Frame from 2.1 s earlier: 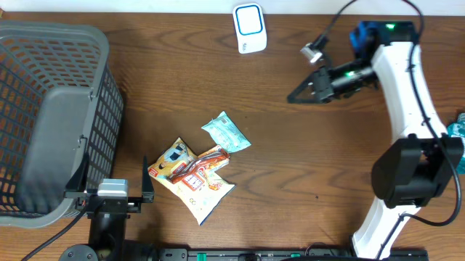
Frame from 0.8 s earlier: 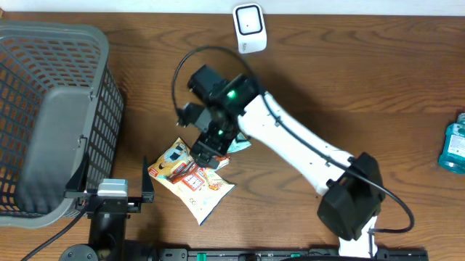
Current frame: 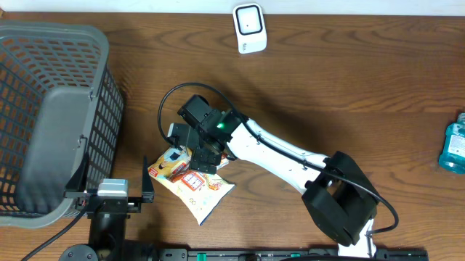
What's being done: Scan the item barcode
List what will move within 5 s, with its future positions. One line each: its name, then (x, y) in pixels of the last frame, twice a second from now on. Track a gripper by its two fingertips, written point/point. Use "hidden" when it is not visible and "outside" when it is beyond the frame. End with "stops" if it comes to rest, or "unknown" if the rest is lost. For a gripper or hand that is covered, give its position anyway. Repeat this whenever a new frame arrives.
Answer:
red snack bar wrapper: (199, 165) (197, 164) (204, 157) (220, 143) (239, 132) (268, 125) (294, 120) (309, 122) (295, 128) (258, 132) (249, 133)
robot's right gripper: (196, 166)/(202, 134) (198, 172)/(201, 150) (201, 162)/(201, 162) (216, 142)/(216, 142) (259, 131)/(259, 131) (287, 123)/(287, 123) (302, 124)/(302, 124) (307, 130)/(307, 130) (294, 141)/(294, 141) (244, 135)/(244, 135) (243, 137)/(243, 137)

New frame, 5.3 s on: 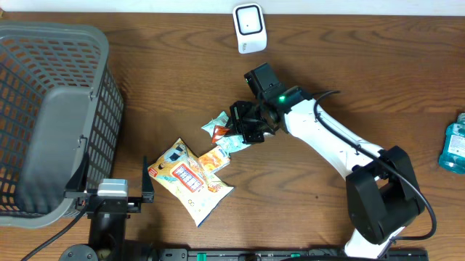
red snack bar wrapper: (243, 133) (245, 119) (242, 113) (239, 108) (236, 101) (238, 80) (247, 36) (248, 50) (249, 63) (331, 83) hidden
robot's right gripper: (224, 133)/(224, 133) (224, 120)/(224, 120) (236, 110)/(236, 110) (239, 107)/(239, 107) (238, 79)/(238, 79) (225, 80)/(225, 80) (240, 40)/(240, 40) (238, 31)/(238, 31) (241, 54)/(241, 54) (333, 84)/(333, 84) (436, 125)/(446, 127)

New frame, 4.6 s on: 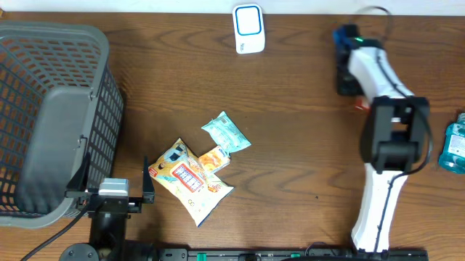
red snack bar wrapper: (360, 88) hidden hidden (438, 123) stops
light teal packet: (226, 133) (226, 133) (226, 133) (226, 133) hidden (226, 133) (226, 133) hidden (228, 143) stops
robot's right gripper: (368, 94)/(368, 94) (438, 127)/outside (354, 61)/(380, 75) (222, 124)/(246, 110) (202, 145)/(223, 123) (217, 139)/(228, 129) (226, 134)/(226, 134) (230, 130)/(230, 130) (236, 137)/(255, 131) (240, 131)/(269, 143) (241, 141)/(260, 163)

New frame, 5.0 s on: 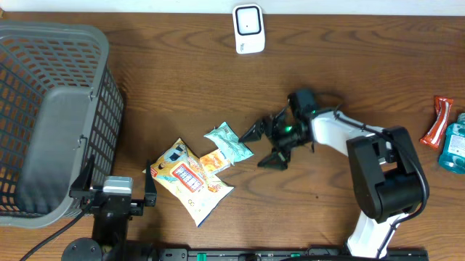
light teal packet: (228, 143) (229, 142) (230, 141) (231, 139) (229, 137) (239, 140) (258, 140) (271, 157) (275, 152) (279, 126) (278, 93)
small orange packet: (214, 161) (214, 161) (214, 161) (214, 161) (216, 163) (223, 171) (228, 172) stops
robot's left gripper: (96, 155)/(146, 159) (96, 155)/(146, 159) (96, 155)/(146, 159) (96, 155)/(146, 159) (95, 155)/(146, 159) (95, 154)/(146, 159) (94, 154)/(146, 158) (95, 154)/(146, 158) (82, 148)/(139, 150) (83, 137)/(140, 140) (112, 133)/(162, 143)
robot's right gripper: (240, 143)/(257, 166) (227, 145)/(241, 169) (225, 138)/(239, 162) (237, 137)/(248, 156) (240, 135)/(244, 138) (258, 133)/(258, 133) (274, 117)/(274, 117) (289, 145)/(289, 145) (290, 141)/(290, 141) (299, 106)/(299, 106) (284, 35)/(284, 35)

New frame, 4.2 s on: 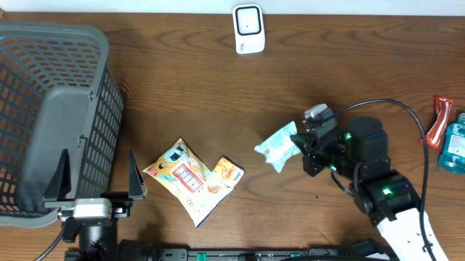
light teal packet: (280, 146) (278, 113) (277, 80) (276, 56) (275, 59) (275, 59) (276, 59) (282, 71) (285, 68) (275, 69) (243, 30)
robot's left gripper: (68, 149)/(130, 149) (104, 130)/(156, 139) (112, 133)/(162, 143) (113, 134)/(162, 144) (113, 134)/(163, 145) (113, 134)/(163, 145) (113, 134)/(163, 145) (113, 134)/(163, 145) (113, 134)/(163, 145) (103, 146)/(156, 156) (103, 146)/(156, 156)
robot's right gripper: (294, 135)/(294, 135) (290, 84)/(290, 84) (272, 11)/(272, 11) (267, 14)/(267, 14) (299, 38)/(317, 36) (276, 49)/(294, 52) (272, 51)/(287, 50) (279, 64)/(279, 64) (288, 36)/(288, 36) (278, 65)/(279, 65) (237, 27)/(237, 26)

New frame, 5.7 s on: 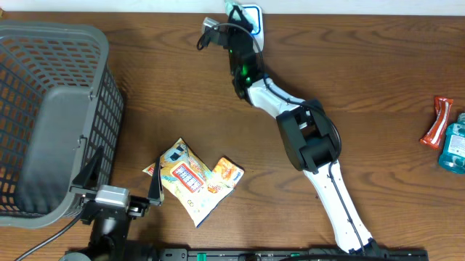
light teal packet: (238, 12) (240, 10) (263, 20) (360, 72) (437, 113) (431, 110) (426, 107) stops
small orange packet: (228, 172) (228, 172) (228, 172) (228, 172) (228, 172) (228, 172) (228, 172) hidden hidden hidden (280, 194)
robot's left gripper: (104, 146)/(157, 156) (104, 146)/(157, 156) (105, 145)/(157, 156) (106, 146)/(158, 156) (108, 146)/(159, 157) (107, 146)/(159, 157) (106, 146)/(158, 157) (93, 146)/(148, 152) stops
robot's right gripper: (235, 5)/(235, 5) (234, 3)/(234, 3) (263, 6)/(263, 6) (421, 52)/(422, 52) (430, 96)/outside (368, 27)/(406, 38) (230, 143)/(264, 135) (218, 184)/(236, 166) (219, 178)/(226, 169) (244, 138)/(244, 138) (276, 171)/(276, 171)

